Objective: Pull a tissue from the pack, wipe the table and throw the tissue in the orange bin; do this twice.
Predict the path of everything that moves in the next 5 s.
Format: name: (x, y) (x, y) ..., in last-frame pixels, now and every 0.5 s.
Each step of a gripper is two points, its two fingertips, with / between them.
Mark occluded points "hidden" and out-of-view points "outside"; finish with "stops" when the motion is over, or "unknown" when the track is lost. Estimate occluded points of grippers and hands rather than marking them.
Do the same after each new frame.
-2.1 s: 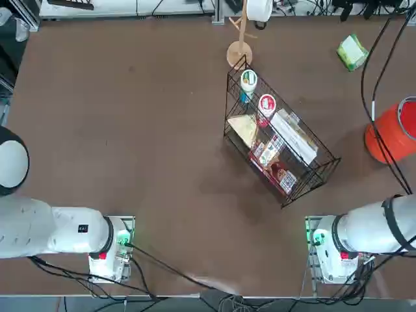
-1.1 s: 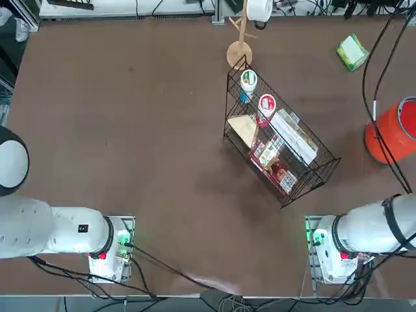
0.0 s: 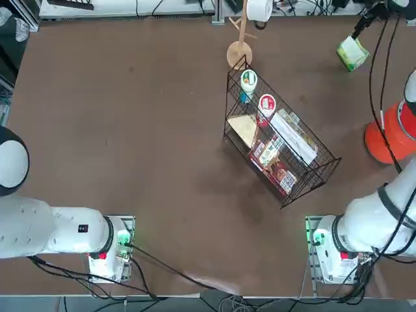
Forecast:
white tissue: (352, 50) (352, 50) (352, 50) (352, 50) (352, 50) (353, 50) (356, 48) (358, 46) (360, 44) (362, 40) (363, 38)
right gripper: (352, 38)/(356, 38) (351, 47)/(353, 48) (348, 51)/(350, 52) (346, 53)/(349, 54) (348, 51)/(350, 52) (349, 50)/(351, 52) (353, 47)/(355, 49) (356, 44)/(358, 46) (358, 41)/(360, 43) (360, 36)/(363, 37) (362, 33)/(365, 35)

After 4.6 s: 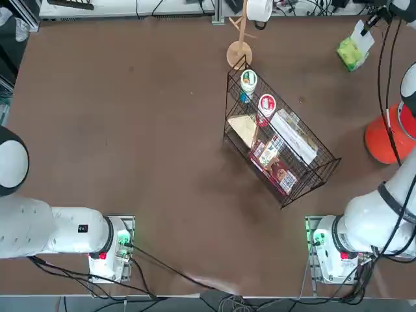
white tissue: (362, 40) (363, 38) (367, 36) (369, 36) (374, 35) (378, 35) (377, 40) (369, 44) (354, 48) (343, 60) (333, 66)
right gripper: (361, 34)/(363, 36) (363, 33)/(365, 34) (371, 29)/(374, 31) (376, 28)/(378, 29) (380, 26)/(383, 27) (384, 24)/(386, 26) (381, 24)/(384, 26) (372, 27)/(375, 29) (355, 34)/(358, 35) (343, 42)/(345, 43) (334, 47)/(337, 48)

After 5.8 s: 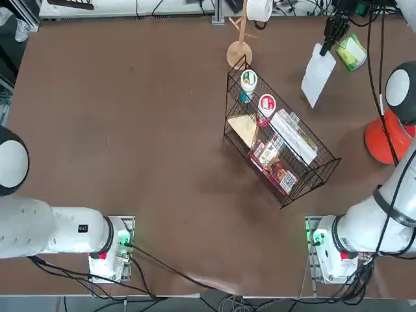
white tissue: (318, 75) (317, 76) (316, 79) (315, 82) (313, 84) (309, 87) (306, 90) (306, 92) (308, 93) (309, 94) (307, 96)
right gripper: (320, 55)/(323, 56) (320, 57)/(323, 58) (318, 60)/(320, 62) (316, 66)/(318, 67) (312, 70)/(315, 71) (307, 75)/(310, 77) (304, 80)/(306, 81) (307, 81)/(309, 82) (310, 81)/(313, 82) (310, 84)/(313, 85) (307, 89)/(310, 91)

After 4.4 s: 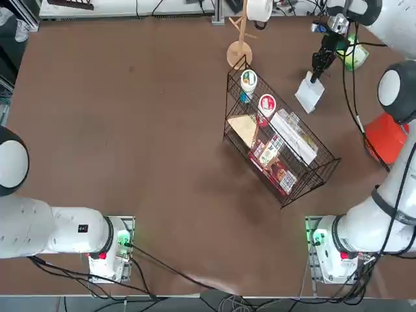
white tissue: (309, 93) (307, 96) (307, 97) (308, 97) (308, 97) (307, 99) (305, 100) stops
right gripper: (311, 82)/(314, 83) (307, 89)/(309, 90) (307, 91)/(310, 92) (308, 90)/(311, 91) (309, 90)/(312, 91) (306, 93)/(309, 95) (301, 97)/(304, 98) (300, 99)/(302, 100) (299, 101)/(301, 102) stops

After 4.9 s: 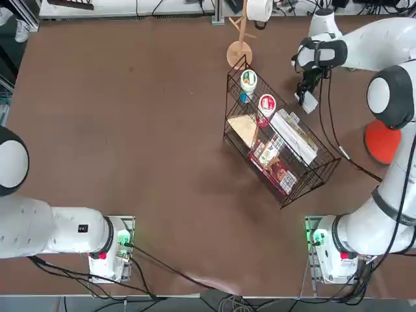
white tissue: (307, 102) (306, 103) (306, 103) (307, 101) (314, 97) (324, 93) (336, 89) (362, 80) (397, 78) (415, 88) hidden
right gripper: (299, 104)/(302, 105) (298, 104)/(301, 105) (300, 105)/(303, 106) (303, 103)/(305, 104) (312, 98)/(314, 99) (322, 92)/(325, 93) (335, 87)/(338, 88) (362, 78)/(365, 79) (396, 74)/(400, 74) outside outside

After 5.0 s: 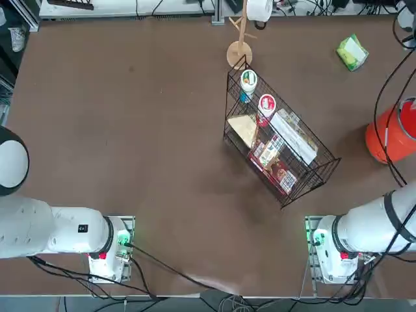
right gripper: outside (415, 103)/(415, 103) (413, 111)/(415, 111) (408, 111)/(415, 110) (400, 89)/(415, 87) (385, 67)/(402, 67) (358, 51)/(363, 55) (354, 49)/(357, 51) (351, 53)/(354, 54) (352, 53)/(354, 54) (355, 47)/(358, 48)

